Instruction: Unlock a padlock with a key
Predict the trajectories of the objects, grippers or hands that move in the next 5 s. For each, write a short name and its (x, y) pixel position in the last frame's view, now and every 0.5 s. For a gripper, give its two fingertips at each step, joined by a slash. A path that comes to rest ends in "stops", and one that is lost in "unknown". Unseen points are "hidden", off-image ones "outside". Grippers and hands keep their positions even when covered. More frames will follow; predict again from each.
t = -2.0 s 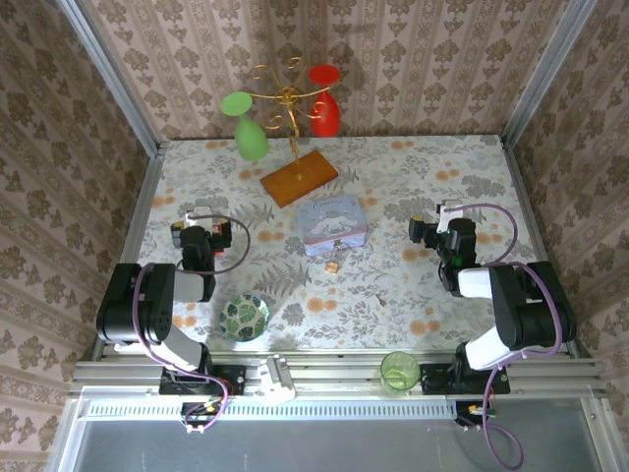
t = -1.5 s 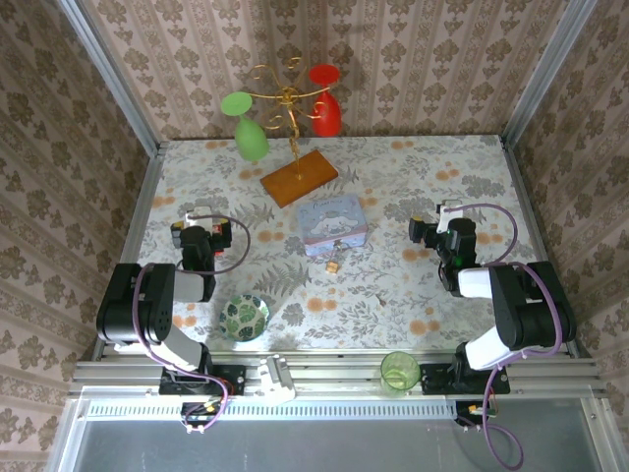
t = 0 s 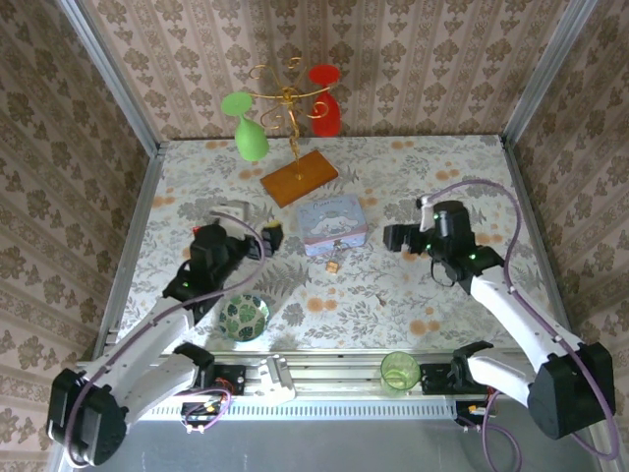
small silver key: (380, 300) hidden hidden hidden hidden hidden hidden hidden (357, 292) (355, 294) (353, 296)
robot's left gripper: (241, 214)/(275, 218) (306, 254)/(335, 264) (321, 264)/(349, 271) (320, 265)/(349, 271) (318, 268)/(347, 273) (316, 270)/(343, 271) (325, 275)/(338, 265) (339, 273)/(346, 265) (345, 271)/(351, 263) (347, 275)/(353, 271) (352, 280)/(356, 278)
robot's right gripper: (389, 227)/(422, 224) (370, 280)/(391, 277) (379, 297)/(390, 295) (378, 302)/(388, 300) (379, 299)/(380, 299) (370, 298)/(371, 298) (364, 291)/(365, 290) (356, 289)/(356, 289) (354, 291)/(354, 291) (351, 294)/(351, 294) (349, 296)/(349, 296)

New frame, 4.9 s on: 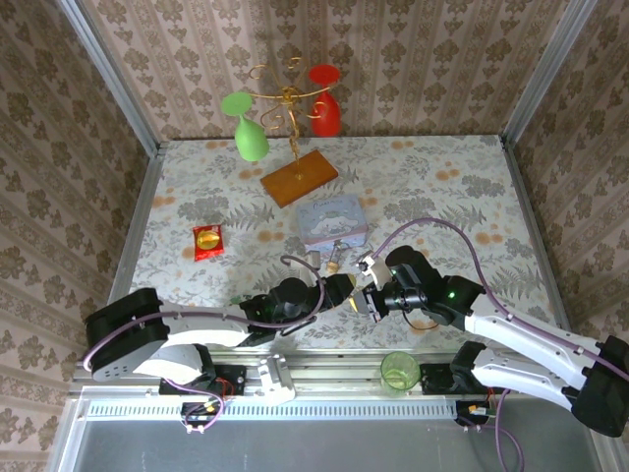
small silver key: (353, 296) (352, 295) (349, 293) (347, 288) (344, 280) (343, 278) (342, 281) (342, 284) stops
robot's left gripper: (350, 278)/(355, 275) (352, 277)/(352, 277) (341, 268)/(342, 268) (342, 263)/(343, 263) (342, 256)/(342, 256) (339, 253)/(339, 254) (341, 255)/(341, 255) (324, 254)/(336, 259) (335, 268)/(342, 273) stops
robot's right gripper: (350, 296)/(350, 296) (349, 294)/(349, 294) (345, 293)/(352, 288) (345, 276)/(355, 267) (342, 273)/(345, 267) (340, 273)/(342, 268) (339, 274)/(339, 273) (344, 284)/(345, 284) stops

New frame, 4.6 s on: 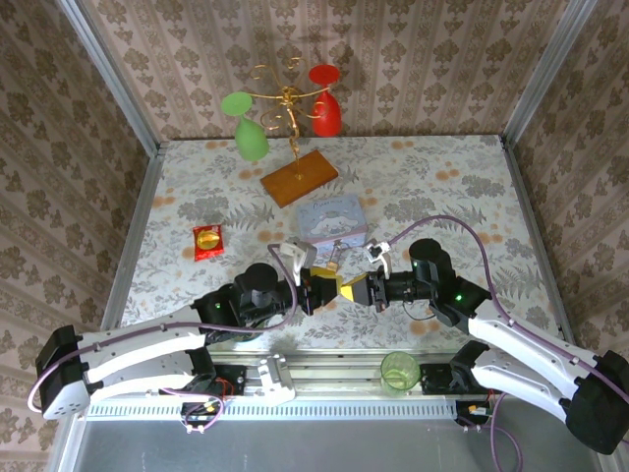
robot's left gripper: (334, 270)/(341, 274) (337, 270)/(341, 272) (339, 269)/(339, 269) (337, 266)/(337, 266) (336, 266)/(336, 266) (317, 260)/(335, 267) (334, 264)/(343, 268) (337, 268)/(343, 271) (342, 271)/(342, 272) stops

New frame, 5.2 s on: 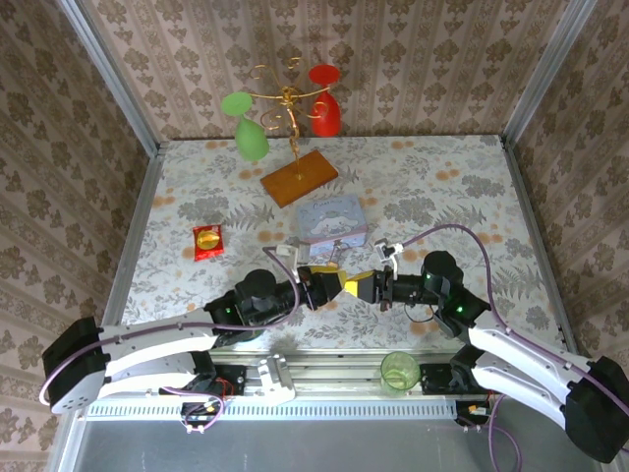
small silver key: (344, 285) (358, 285) (370, 285) (375, 281) (379, 279) (379, 279) (367, 281) (355, 276) (353, 266) (354, 259) (354, 257)
small brass padlock: (332, 265) hidden hidden hidden hidden hidden hidden hidden (342, 241) stops
robot's left gripper: (336, 266)/(345, 269) (306, 255)/(334, 257) (324, 259)/(348, 259) (326, 257)/(347, 258) (333, 254)/(347, 255) (341, 255)/(348, 254) (345, 253)/(348, 252) (341, 244)/(343, 242) (342, 236)/(343, 234) stops
robot's right gripper: (346, 280)/(346, 280) (360, 283)/(361, 283) (373, 282)/(373, 282) (378, 279)/(378, 279) (382, 276)/(383, 276) (383, 277)/(383, 277) (372, 280)/(372, 280) (358, 274)/(359, 274) (354, 265)/(354, 266) (357, 254)/(357, 255) (357, 250)/(357, 250)

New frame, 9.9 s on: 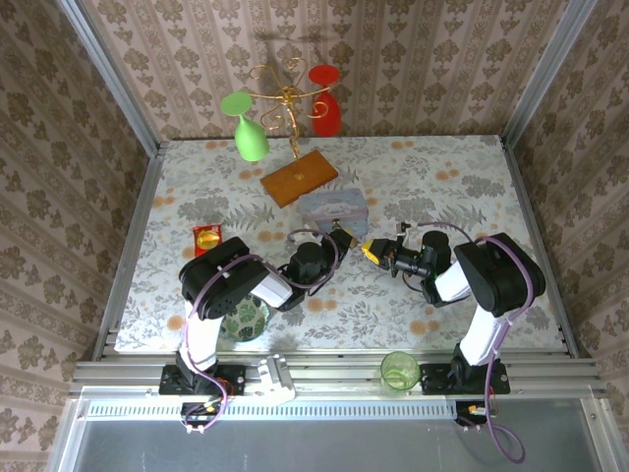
small silver key: (360, 245) (359, 246) (359, 256) (359, 268) stops
small brass padlock: (350, 238) (352, 241) (353, 251) (354, 262) stops
light blue tin box: (333, 213) (336, 215) (338, 219) (342, 225) stops
robot's left gripper: (351, 231)/(352, 229) (352, 233)/(353, 231) (353, 242)/(354, 240) (353, 253)/(355, 251) stops
robot's right gripper: (364, 242)/(364, 242) (361, 244)/(361, 244) (360, 252)/(362, 254) (376, 261)/(388, 264) (363, 270)/(384, 268) (349, 272)/(360, 272) (350, 272)/(353, 272) (350, 271)/(353, 270) (350, 270)/(352, 270) (351, 269)/(361, 269) (358, 268)/(372, 265)

